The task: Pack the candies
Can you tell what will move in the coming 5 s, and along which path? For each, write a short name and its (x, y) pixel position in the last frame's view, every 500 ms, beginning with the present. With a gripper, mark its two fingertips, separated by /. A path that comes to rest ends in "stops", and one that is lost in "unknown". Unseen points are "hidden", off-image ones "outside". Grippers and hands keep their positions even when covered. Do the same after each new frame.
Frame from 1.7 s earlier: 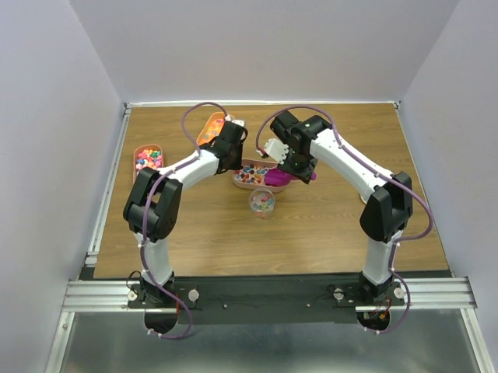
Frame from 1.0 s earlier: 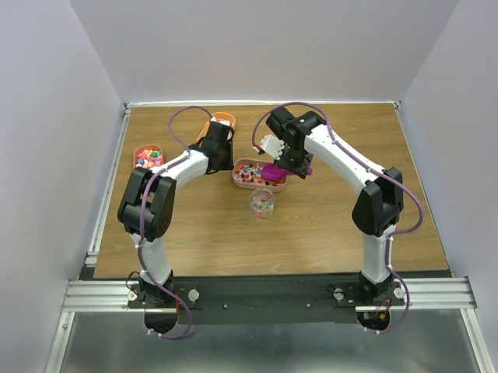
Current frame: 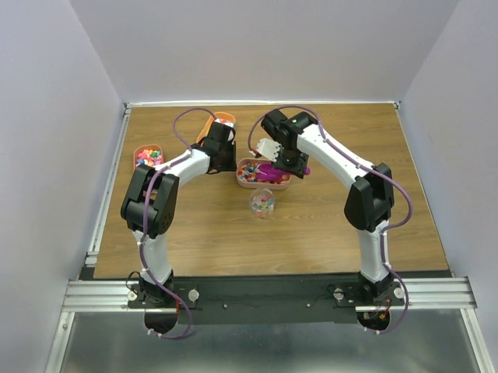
robot's left gripper: (232, 168)/(237, 168) (234, 167)/(239, 167) (235, 167)/(239, 167) (234, 167)/(239, 167) (234, 166)/(238, 166) (234, 163)/(238, 163) (232, 159)/(237, 159) (228, 156)/(234, 156) (208, 139)/(225, 138) (196, 136)/(218, 136) (178, 136)/(201, 136)
robot's right gripper: (301, 177)/(302, 172) (295, 174)/(296, 169) (292, 179)/(293, 174) (294, 181)/(295, 176) (296, 181)/(297, 177) (296, 183)/(298, 179) (299, 181)/(301, 177) (302, 181)/(304, 176) (305, 177)/(307, 172) (306, 188)/(309, 184) (301, 201)/(305, 197)

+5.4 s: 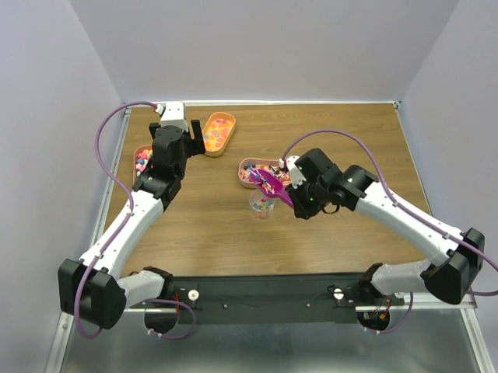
purple plastic scoop: (277, 190) (275, 204) (283, 218) (281, 219) (280, 219) (280, 216) (279, 215) stops
robot's right gripper: (297, 214)/(301, 210) (293, 229)/(297, 225) (300, 240)/(305, 237) (299, 243)/(304, 240) (299, 241)/(304, 238) (298, 237)/(304, 233) (296, 236)/(301, 232) (296, 235)/(301, 232) (292, 236)/(298, 233) (291, 234)/(297, 233) (291, 229)/(296, 229)

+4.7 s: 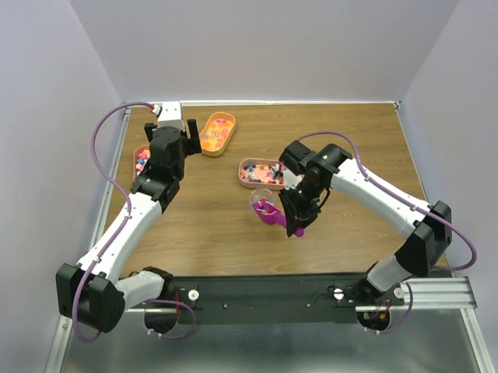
purple plastic scoop: (275, 217) (276, 216) (277, 215) (278, 214) (278, 213) (279, 206) (282, 188) (275, 175) (266, 174) (261, 175) (260, 179)
robot's left gripper: (166, 134)/(191, 132) (165, 133)/(191, 131) (165, 133)/(190, 131) (164, 134)/(190, 131) (164, 134)/(190, 131) (164, 134)/(190, 131) (165, 134)/(191, 132) (182, 136)/(206, 138) (221, 152)/(238, 157) (230, 162)/(243, 165) (242, 168)/(242, 168)
robot's right gripper: (290, 234)/(295, 233) (291, 228)/(296, 228) (290, 231)/(295, 232) (290, 227)/(295, 228) (293, 232)/(298, 233) (296, 224)/(301, 224) (301, 210)/(305, 207) (302, 193)/(305, 188) (294, 193)/(296, 188) (289, 192)/(291, 186) (292, 198)/(294, 192)

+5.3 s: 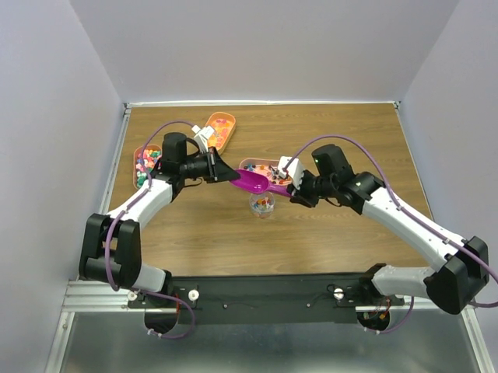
purple plastic scoop: (260, 184) (256, 182) (252, 180) (248, 179) (247, 179) (247, 179) (247, 180) (247, 179) (263, 170) (290, 162) (294, 166)
robot's left gripper: (240, 175)/(240, 175) (232, 176)/(232, 176) (226, 173)/(226, 173) (223, 173)/(223, 173) (223, 172)/(223, 172) (223, 172)/(223, 172) (223, 175)/(223, 175) (221, 180)/(222, 178) (210, 158)/(215, 151) (214, 156)/(228, 154) (230, 164)/(241, 165)
robot's right gripper: (290, 199)/(292, 193) (277, 187)/(281, 176) (276, 188)/(280, 170) (276, 187)/(281, 169) (274, 190)/(276, 175) (273, 190)/(274, 178) (273, 186)/(274, 178) (273, 184)/(273, 177) (283, 177)/(285, 171) (307, 165)/(309, 159) (309, 169)/(311, 163)

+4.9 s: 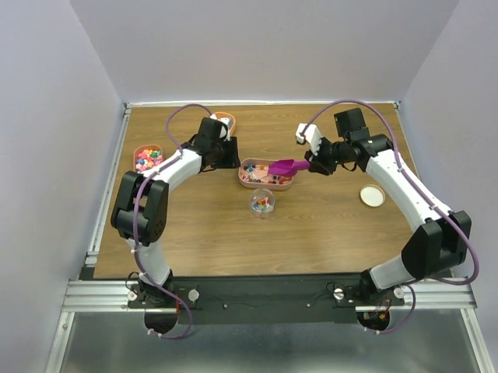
purple plastic scoop: (294, 167) (296, 164) (296, 161) (296, 159) (295, 164) (288, 166) (275, 172) (274, 173) (271, 173) stops
robot's right gripper: (309, 169)/(311, 164) (312, 164)/(314, 158) (312, 157)/(313, 151) (308, 157)/(309, 151) (305, 162)/(306, 156) (299, 162)/(300, 156) (294, 171)/(294, 165) (291, 172)/(292, 167) (288, 175)/(289, 169) (285, 175)/(286, 169) (284, 177)/(285, 171)

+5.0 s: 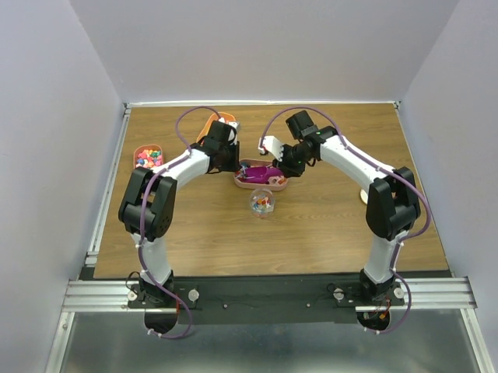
robot's left gripper: (235, 168)/(240, 169) (235, 168)/(239, 168) (233, 167)/(237, 168) (230, 160)/(235, 160) (219, 152)/(226, 152) (208, 146)/(222, 145) (206, 146)/(220, 145) (213, 149)/(224, 149) (225, 160)/(236, 161) (229, 166)/(239, 167) (231, 166)/(239, 167)
robot's right gripper: (284, 177)/(285, 171) (283, 178)/(284, 173) (283, 180)/(284, 175) (282, 180)/(283, 175) (285, 180)/(286, 175) (284, 177)/(285, 171) (286, 177)/(287, 172) (289, 178)/(290, 172) (294, 180)/(296, 175) stops

